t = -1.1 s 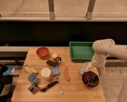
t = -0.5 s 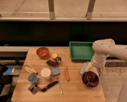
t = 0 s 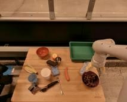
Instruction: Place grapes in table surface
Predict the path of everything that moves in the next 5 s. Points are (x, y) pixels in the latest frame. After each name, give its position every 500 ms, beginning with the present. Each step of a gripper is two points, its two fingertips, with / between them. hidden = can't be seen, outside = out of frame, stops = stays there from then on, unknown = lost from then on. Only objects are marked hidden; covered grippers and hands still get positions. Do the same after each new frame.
robot's right gripper: (88, 71)/(104, 72) (88, 71)/(104, 72) (88, 71)/(104, 72) (89, 69)/(105, 71) (88, 72)/(103, 74) (85, 73)/(100, 75) (84, 74)/(97, 77) (88, 75)/(95, 77) (88, 76)/(95, 79) (87, 76)/(97, 79) (89, 77)/(92, 78)

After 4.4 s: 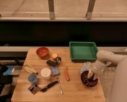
bunch of dark red grapes: (89, 79) (89, 78) (89, 77) (87, 75) (83, 70) (79, 69) (76, 70) (74, 71) (73, 72) stops
robot's right gripper: (87, 76)/(97, 79) (89, 77)/(93, 78) (90, 77)/(91, 77) (92, 73)/(93, 73) (90, 69)/(91, 69) (83, 66)/(84, 66) (81, 67)/(82, 66) (78, 67)/(79, 67) (71, 68)/(77, 67) (68, 68)/(79, 66) (67, 67)/(78, 66)

